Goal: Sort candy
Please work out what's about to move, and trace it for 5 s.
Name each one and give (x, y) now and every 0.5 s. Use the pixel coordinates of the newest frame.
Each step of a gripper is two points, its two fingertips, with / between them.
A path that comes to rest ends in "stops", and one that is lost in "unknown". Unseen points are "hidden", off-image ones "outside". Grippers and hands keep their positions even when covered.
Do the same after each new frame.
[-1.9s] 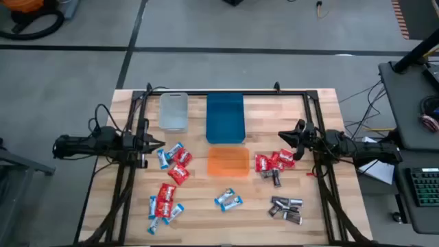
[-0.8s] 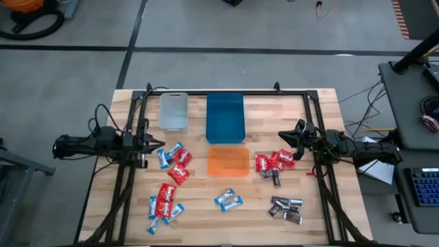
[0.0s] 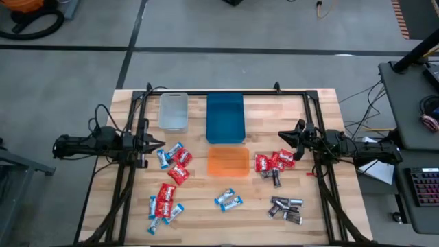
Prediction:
robot's left gripper: (165, 144)/(165, 144) (158, 140)/(158, 140) (162, 145)/(162, 145) (178, 147)/(178, 147) (179, 137)/(179, 137) (181, 138)/(181, 138) (181, 139)/(181, 139) stops
robot's right gripper: (276, 136)/(277, 135) (277, 137)/(277, 137) (286, 121)/(286, 121) (279, 136)/(279, 135) (276, 147)/(277, 142) (266, 157)/(267, 152) (263, 161)/(264, 156) (263, 159)/(263, 159) (263, 150)/(263, 150) (265, 157)/(265, 153) (266, 168)/(267, 157)

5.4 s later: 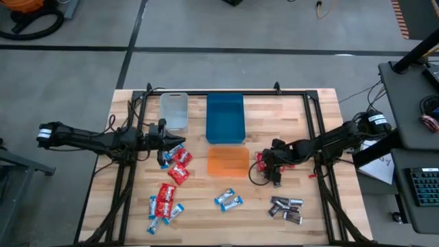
red wrapped candy: (262, 162) (262, 157) (257, 134) (246, 119) (231, 118) (219, 120) (216, 128) stops
robot's left gripper: (186, 140)/(186, 140) (187, 140)/(187, 140) (185, 140)/(185, 140) (182, 143)/(182, 143) (178, 156)/(178, 156) (171, 167)/(171, 167) (162, 168)/(162, 168) (162, 160)/(163, 160) (157, 159)/(164, 160) (156, 155)/(163, 155) (158, 154)/(164, 155)
robot's right gripper: (266, 166)/(267, 159) (264, 161)/(265, 159) (255, 135)/(255, 134) (244, 122)/(244, 121) (228, 120)/(228, 119) (219, 123)/(221, 118) (222, 123)/(226, 114) (228, 122)/(231, 112) (229, 123)/(232, 113) stops

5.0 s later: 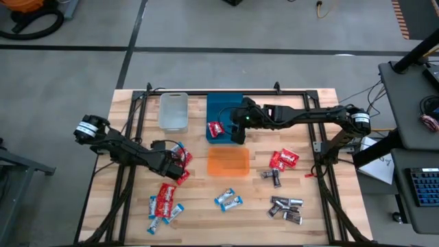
robot's left gripper: (158, 154)/(164, 155) (159, 155)/(165, 155) (160, 155)/(163, 155) (161, 156)/(162, 156) (163, 155)/(163, 155) (174, 138)/(174, 138) (177, 109)/(177, 109) (173, 105)/(173, 105) (172, 102)/(175, 104) (186, 116)/(188, 120) (191, 137)/(192, 142)
robot's right gripper: (228, 126)/(231, 116) (229, 127)/(232, 117) (229, 127)/(232, 117) (229, 127)/(232, 117) (230, 129)/(233, 119) (233, 126)/(236, 116) (237, 107)/(242, 98) (238, 106)/(242, 97) (240, 107)/(245, 98) (247, 126)/(253, 119) (262, 154)/(269, 148)

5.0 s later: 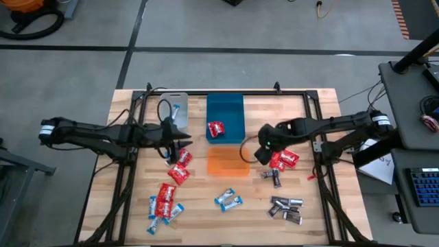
dark brown wrapped chocolate: (276, 178) hidden hidden hidden hidden (233, 157) (228, 154) (223, 167) stops
robot's left gripper: (191, 137)/(192, 142) (194, 139)/(195, 143) (196, 140)/(197, 145) (196, 140)/(197, 145) (196, 145)/(197, 149) (191, 153)/(192, 157) (183, 158)/(185, 161) (183, 159)/(185, 162) (186, 159)/(188, 163) (186, 156)/(189, 162) (184, 155)/(187, 161)
robot's right gripper: (262, 154)/(269, 148) (274, 177)/(282, 172) (275, 185)/(283, 179) (280, 182)/(281, 181) (269, 164)/(270, 164) (233, 160)/(233, 159) (229, 158)/(230, 156) (231, 157)/(233, 150) (238, 150)/(240, 143) (240, 147)/(242, 140) (240, 148)/(243, 140)

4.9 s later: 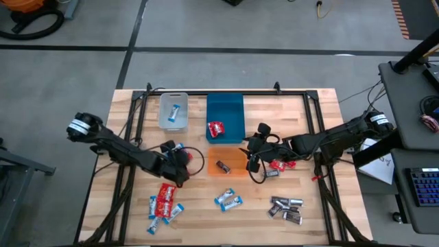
red wrapped candy: (182, 157) (182, 156) (180, 155) (181, 156) (181, 156) (182, 157) (183, 157) (187, 149) (195, 138) (202, 128) (211, 120)
robot's left gripper: (185, 155)/(188, 161) (183, 155)/(186, 160) (184, 159)/(184, 159) (187, 159)/(187, 159) (184, 160)/(186, 166) (182, 156)/(186, 164) (183, 157)/(184, 159) (188, 160)/(188, 161) (192, 150)/(192, 151) (202, 128)/(202, 129) (210, 115)/(211, 116)
robot's right gripper: (240, 148)/(243, 140) (240, 148)/(243, 140) (240, 148)/(243, 140) (240, 148)/(243, 140) (241, 149)/(243, 141) (241, 149)/(244, 141) (241, 150)/(243, 142) (241, 150)/(243, 142) (241, 150)/(243, 142) (239, 139)/(241, 131) (240, 129)/(241, 122)

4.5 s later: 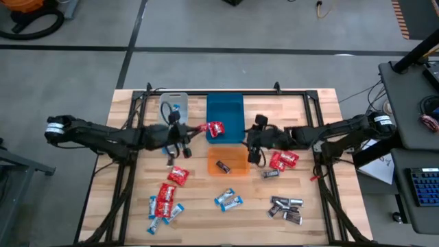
red wrapped candy: (202, 128) (211, 120) (220, 111) (225, 116) (228, 123) stops
dark brown wrapped chocolate: (280, 200) (280, 200) (280, 200) (280, 200) (280, 200) (280, 200) (280, 200) (278, 200) (273, 194) (261, 183) (248, 170)
robot's left gripper: (202, 128)/(202, 129) (210, 115)/(211, 116) (220, 111)/(220, 112) (221, 109)/(222, 112) (219, 120)/(220, 125) (211, 141)/(211, 146) (212, 147)/(212, 152) stops
robot's right gripper: (239, 139)/(241, 131) (240, 129)/(241, 122) (242, 131)/(243, 123) (248, 135)/(251, 128) (258, 162)/(260, 157) (276, 196)/(278, 189) (288, 206)/(290, 199) (284, 201)/(285, 194) (281, 193)/(281, 192) (274, 182)/(274, 182) (258, 169)/(258, 169)

